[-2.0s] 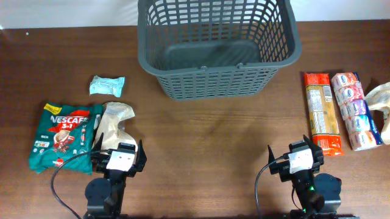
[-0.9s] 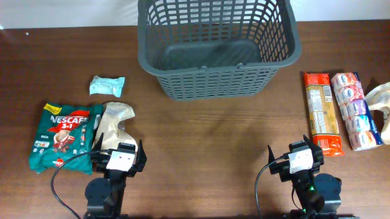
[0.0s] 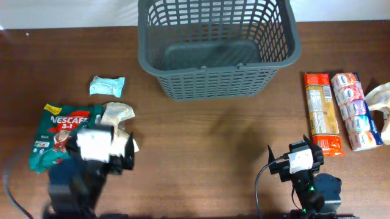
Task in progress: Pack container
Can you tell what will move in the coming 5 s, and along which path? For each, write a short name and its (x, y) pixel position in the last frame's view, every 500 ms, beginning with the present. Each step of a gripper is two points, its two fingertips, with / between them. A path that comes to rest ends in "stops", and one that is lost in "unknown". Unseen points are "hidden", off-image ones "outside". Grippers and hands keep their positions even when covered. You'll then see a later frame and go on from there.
green Nescafe coffee bag: (65, 137) (65, 137) (65, 137) (65, 137) (65, 137) (67, 136) (67, 134) (65, 126) (63, 119) (71, 98) (95, 58)
robot's left gripper: (91, 127)/(130, 133) (86, 102)/(123, 112) (62, 131)/(97, 126) (72, 138)/(105, 133) (68, 141)/(99, 138) (67, 148)/(96, 146) (72, 145)/(83, 144) (75, 146)/(75, 146) (73, 140)/(73, 140) (64, 102)/(64, 102) (83, 65)/(83, 65)

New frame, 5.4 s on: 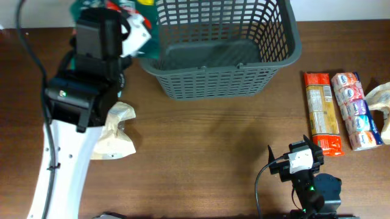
green Nescafe coffee bag: (115, 26) (166, 29) (218, 33) (227, 57) stops
robot's left gripper: (99, 33)/(99, 33) (172, 12)/(172, 12) (203, 25)/(203, 25) (198, 14)/(206, 30) (82, 41)/(107, 46) (82, 105)/(108, 106) (106, 134)/(131, 134) (99, 124)/(128, 125) (96, 126)/(124, 125) (102, 130)/(125, 130) (113, 131)/(115, 131)

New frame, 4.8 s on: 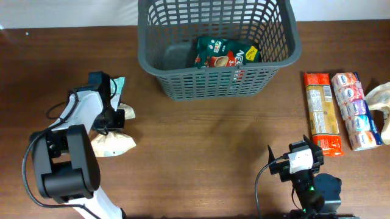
beige paper pouch: (113, 130) (107, 114) (122, 67) (152, 23) (203, 27) (195, 51) (190, 55) stops
robot's left gripper: (113, 130)/(115, 130) (107, 118)/(109, 118) (84, 58)/(87, 59) (146, 6)/(149, 10) (203, 19)/(204, 23) (191, 36)/(197, 49) (137, 4)/(158, 23) (87, 56)/(110, 58) (110, 87)/(126, 73) (101, 87)/(114, 69) (104, 94)/(115, 76)

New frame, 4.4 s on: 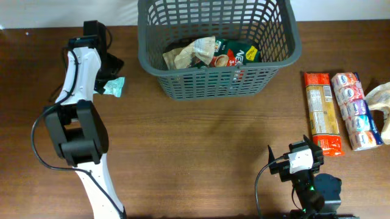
small light teal packet: (107, 86) (107, 87) (106, 88) (130, 72) (171, 45) (211, 18) (234, 42) (240, 55) stops
robot's left gripper: (103, 90)/(117, 72) (104, 94)/(115, 76) (103, 99)/(112, 84) (110, 94)/(111, 93) (91, 16)/(94, 16) (201, 6)/(203, 9) (227, 32)/(231, 42) (200, 9)/(221, 40) (87, 45)/(130, 61) (84, 46)/(127, 60) (84, 46)/(127, 60)
robot's right gripper: (270, 146)/(302, 137) (271, 146)/(302, 137) (270, 146)/(302, 137) (270, 146)/(302, 137) (270, 146)/(302, 137) (270, 146)/(302, 137) (270, 146)/(302, 137) (270, 146)/(302, 137) (270, 146)/(302, 137) (275, 149)/(310, 137) (289, 141)/(331, 122)

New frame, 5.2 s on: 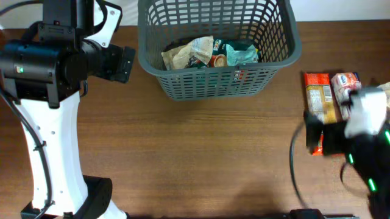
small light teal packet: (242, 56) (242, 56) (242, 56) (242, 56) (242, 56) (242, 56) (242, 56) (247, 56) (251, 56) stops
orange spaghetti pack: (323, 114) (323, 114) (323, 114) (323, 112) (331, 90) (290, 48) (237, 28) (213, 45) (210, 60) stops
robot's right gripper: (306, 113)/(351, 106) (337, 88)/(372, 98) (318, 101)/(345, 108) (309, 107)/(327, 109) (322, 97)/(324, 98) (316, 4)/(319, 2) (225, 15)/(226, 12) (204, 44)/(205, 39) (223, 17)/(232, 4) outside outside

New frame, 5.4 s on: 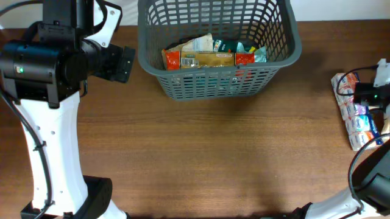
multicolour tissue multipack: (356, 111) (355, 111) (354, 107) (345, 73) (304, 17) (221, 20) (205, 32) (200, 40) stops
robot's right gripper: (357, 91)/(384, 93) (348, 107)/(371, 109) (351, 116)/(357, 116) (369, 60)/(373, 62) (285, 7)/(291, 2) (219, 19)/(222, 14) (209, 34)/(219, 21) outside outside (376, 91)/outside outside

